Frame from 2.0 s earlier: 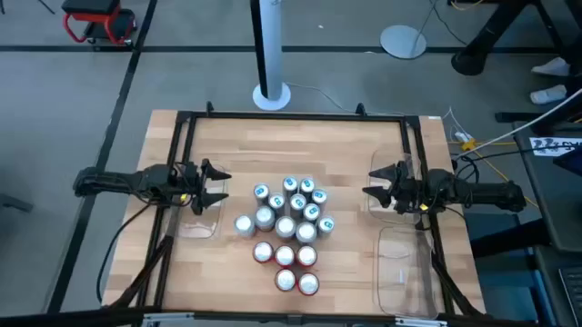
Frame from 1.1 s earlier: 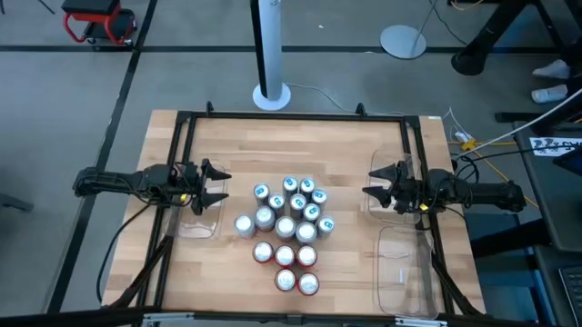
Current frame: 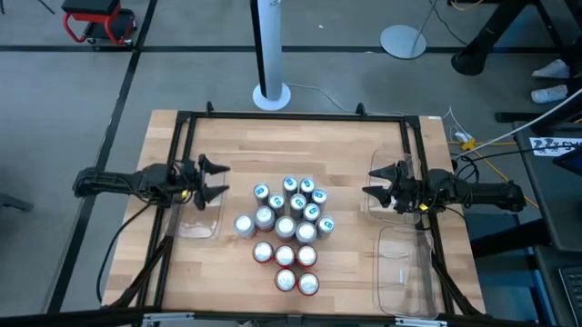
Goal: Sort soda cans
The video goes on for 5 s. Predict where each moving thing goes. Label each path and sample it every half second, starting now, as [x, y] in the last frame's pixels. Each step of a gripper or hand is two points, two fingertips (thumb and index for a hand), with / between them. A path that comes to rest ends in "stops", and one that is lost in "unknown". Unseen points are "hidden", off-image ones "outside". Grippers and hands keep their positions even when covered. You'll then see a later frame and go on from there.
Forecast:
clear plastic bin: [200, 202] [200, 202] [200, 202] [200, 202] [200, 202] [200, 202] [200, 202] [207, 197] [213, 177] [216, 153] [220, 143]
robot's left gripper: [230, 169]/[230, 186] [227, 161]/[230, 176] [218, 147]/[225, 162] [214, 135]/[226, 150] [215, 147]/[223, 165] [207, 155]/[212, 171] [211, 162]/[213, 172] [222, 165]/[222, 165] [228, 140]/[228, 140] [230, 123]/[230, 123] [228, 111]/[228, 112]
robot's right gripper: [362, 189]/[368, 175] [363, 190]/[369, 174] [365, 183]/[375, 171] [365, 180]/[376, 167] [364, 180]/[374, 167] [367, 183]/[380, 172] [370, 182]/[385, 170] [370, 181]/[386, 171] [369, 181]/[384, 171] stops

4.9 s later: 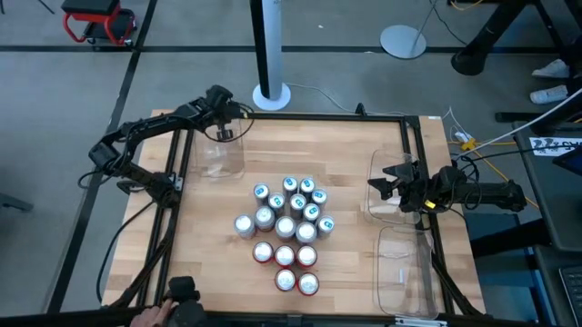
hand on the left: [173, 315]/[171, 300] [178, 307]/[176, 291] [183, 299]/[181, 282] [183, 295]/[181, 276] [176, 300]/[173, 277] outside outside outside outside outside outside
robot's left gripper: [228, 112]/[228, 112] [239, 115]/[239, 116] [238, 107]/[238, 108] [237, 104]/[237, 111] [235, 82]/[240, 95] [263, 113]/[266, 127] [273, 169]/[268, 182] [259, 179]/[254, 193] [253, 175]/[247, 190] [253, 151]/[253, 167] [252, 149]/[252, 165]
robot's right gripper: [367, 182]/[381, 172] [367, 181]/[380, 171] [365, 182]/[378, 172] [365, 183]/[377, 173] [365, 177]/[378, 167] [368, 173]/[382, 161] [370, 186]/[383, 173] [374, 177]/[389, 158] [381, 147]/[386, 124] [386, 149]/[381, 127] [384, 153]/[378, 133]

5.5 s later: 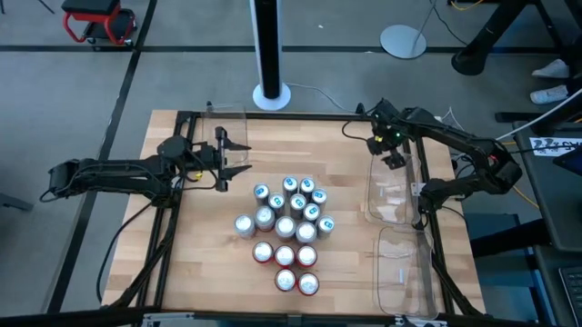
clear plastic bin: [392, 187] [390, 185] [379, 169] [353, 153] [335, 139] [322, 131] [312, 130] [306, 133] [296, 141] stops
hand on the right: outside outside outside outside [346, 323]/[350, 310] [340, 317]/[343, 304] [331, 311]/[335, 299] [321, 306]/[328, 296] [316, 304]/[323, 294] outside outside
robot's right gripper: [381, 160]/[374, 145] [374, 152]/[373, 150] [363, 132]/[363, 132] [342, 114]/[342, 114] [325, 103]/[324, 102] [315, 91]/[315, 90] [304, 95]/[304, 94] [302, 97]/[301, 95] [299, 96]/[297, 88] [338, 119]/[333, 112] [337, 138]/[332, 133]

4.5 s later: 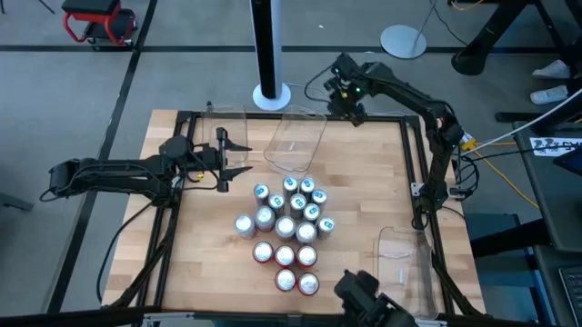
robot's right gripper: [338, 119]/[333, 112] [337, 138]/[332, 133] [322, 123]/[318, 117] [324, 116]/[320, 109] [321, 121]/[317, 115] [324, 115]/[320, 108] [352, 147]/[347, 139] [371, 178]/[365, 170] [398, 226]/[389, 211] [398, 235]/[392, 221] [389, 233]/[384, 224]

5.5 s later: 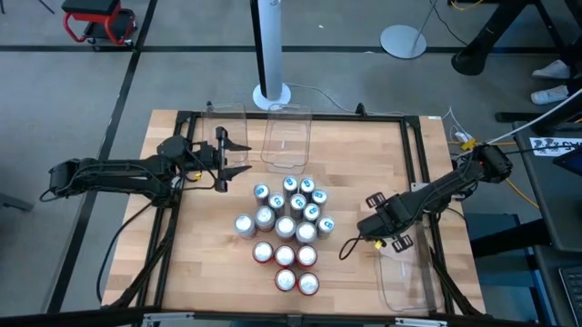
clear plastic bin: [405, 267] [402, 248] [396, 231] [393, 208] [390, 185] [388, 163] [389, 152] stops
robot's right gripper: [384, 225]/[384, 225] [375, 208]/[375, 208] [365, 195]/[365, 195] [366, 176]/[366, 175] [368, 155]/[368, 154] [372, 128]/[372, 128] [373, 120]/[372, 118] [371, 121]/[371, 112] [365, 122]/[362, 111] [341, 169]/[329, 153] [341, 197]/[327, 184]

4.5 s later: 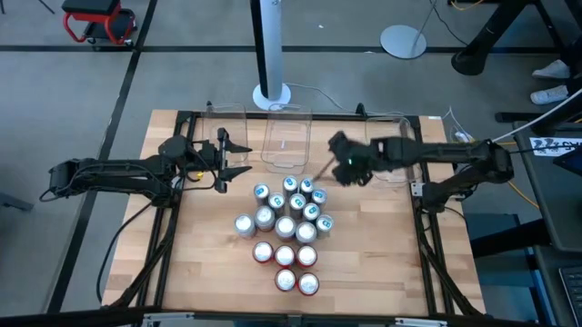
robot's left gripper: [253, 151]/[253, 167] [254, 156]/[254, 171] [264, 163]/[263, 178] [265, 164]/[264, 178] [260, 161]/[259, 182] [259, 168]/[257, 190] [263, 176]/[263, 197] [264, 181]/[267, 201] stops
robot's right gripper: [341, 169]/[329, 153] [341, 197]/[327, 184] [344, 198]/[330, 187] [344, 201]/[337, 188] [343, 198]/[338, 186] [342, 183]/[342, 171] [340, 180]/[345, 166] [341, 181]/[344, 168] [340, 182]/[343, 168] [335, 189]/[336, 177] [320, 183]/[321, 171]

